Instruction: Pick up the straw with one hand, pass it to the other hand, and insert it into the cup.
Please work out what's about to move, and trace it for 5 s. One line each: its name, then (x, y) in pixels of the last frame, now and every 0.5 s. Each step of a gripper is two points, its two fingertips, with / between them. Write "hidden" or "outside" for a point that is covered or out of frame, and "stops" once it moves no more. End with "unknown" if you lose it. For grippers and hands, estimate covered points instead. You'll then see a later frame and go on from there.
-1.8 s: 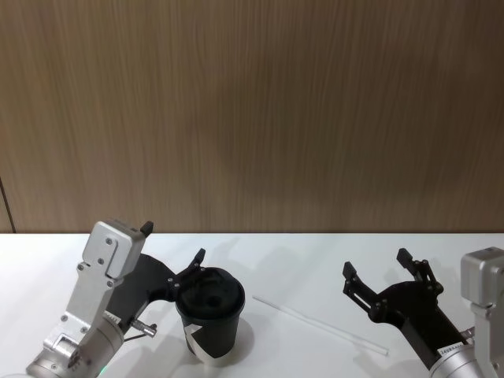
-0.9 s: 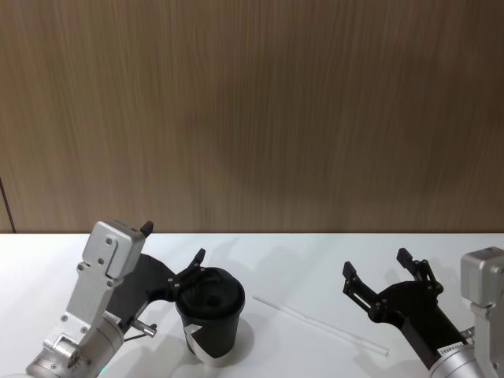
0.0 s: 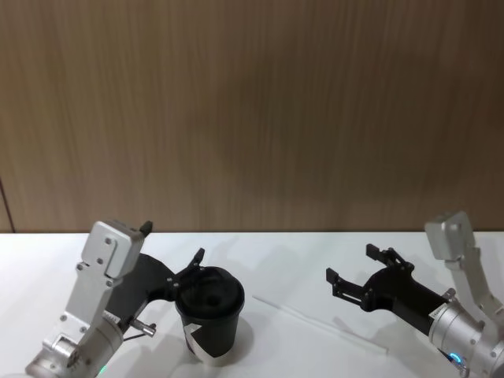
robot's right gripper: (330, 272)/(369, 248) (348, 285)/(378, 259) (363, 298)/(389, 271) (366, 305)/(390, 274) (363, 328)/(386, 294) (357, 345)/(379, 310) (354, 350)/(375, 314) (353, 352)/(373, 315) (351, 356)/(371, 318) (352, 352)/(366, 326) (358, 346)/(362, 337)

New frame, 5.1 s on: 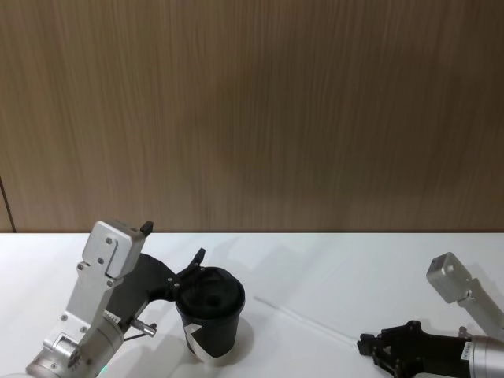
white plastic straw: (321, 327) (320, 327) (329, 288) (335, 236) (321, 201) (288, 196) (254, 191) (225, 185) (215, 179) (206, 173) (204, 173)
robot's left gripper: (151, 223)/(201, 250) (151, 223)/(201, 250) (151, 223)/(201, 250) (151, 223)/(201, 250) (151, 223)/(201, 250) (151, 223)/(201, 250) (151, 223)/(201, 250) (151, 223)/(201, 250) (151, 223)/(201, 250) (147, 216)/(198, 243) (137, 190)/(190, 213)
robot's right gripper: (360, 345)/(362, 340) (362, 343)/(363, 341) (370, 310)/(371, 308) (377, 265)/(378, 264) (359, 238)/(360, 238) (330, 236)/(331, 235) (297, 246)/(298, 245) (276, 234)/(276, 233) (259, 225)/(260, 224) (254, 223)/(255, 222) (253, 222)/(253, 221)

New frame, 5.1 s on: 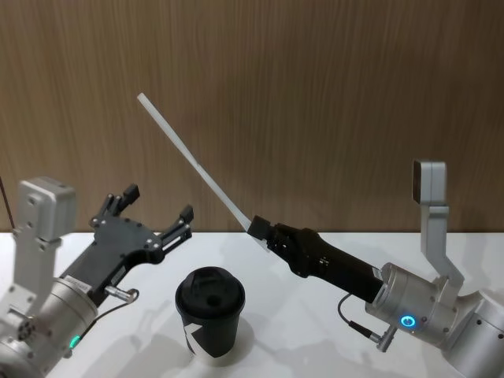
robot's left gripper: (135, 185)/(188, 206) (129, 166)/(177, 182) (126, 161)/(167, 174) (133, 165)/(166, 174) (158, 168)/(184, 177) (176, 168)/(196, 178) (183, 160)/(201, 168) (194, 152)/(211, 159) (205, 147)/(216, 151) (207, 149)/(210, 150) (204, 152)/(205, 153)

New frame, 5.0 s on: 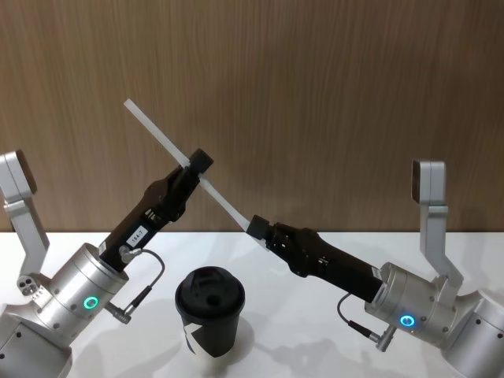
white plastic straw: (197, 176) (198, 177) (202, 178) (205, 179) (204, 181) (198, 182) (190, 193) (182, 204) (176, 211) (176, 214) (180, 215)
robot's left gripper: (204, 152)/(205, 153) (207, 156)/(208, 156) (213, 157)/(214, 158) (213, 158)/(214, 158) (217, 161)/(218, 162) (211, 164)/(212, 164) (204, 176)/(205, 177) (196, 187)/(197, 188) (187, 196)/(189, 197) (188, 197)/(189, 198) (192, 198)/(193, 199)
robot's right gripper: (252, 222)/(252, 221) (245, 223)/(251, 215) (245, 226)/(256, 211) (260, 221)/(271, 203) (269, 220)/(280, 202) stops

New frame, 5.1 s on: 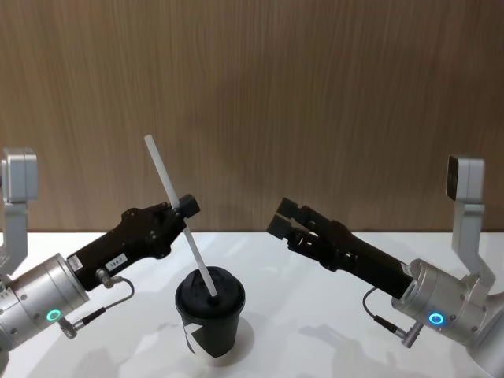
white plastic straw: (181, 216) (184, 219) (187, 223) (192, 229) (200, 238) (209, 255) (215, 281) (212, 288) stops
robot's left gripper: (193, 199)/(195, 199) (196, 202)/(197, 203) (199, 207)/(200, 208) (204, 212)/(205, 213) (213, 223)/(214, 224) (222, 237)/(224, 238) (219, 232)/(233, 243) (202, 218)/(231, 241) (190, 207)/(221, 236) (177, 199)/(209, 234) (170, 201)/(201, 238)
robot's right gripper: (272, 220)/(283, 202) (272, 220)/(283, 202) (272, 220)/(283, 202) (272, 220)/(283, 202) (272, 220)/(283, 202) (272, 220)/(283, 202) (272, 220)/(283, 202) (272, 220)/(283, 202) (272, 220)/(283, 202) (271, 232)/(288, 204) (282, 261)/(304, 223)

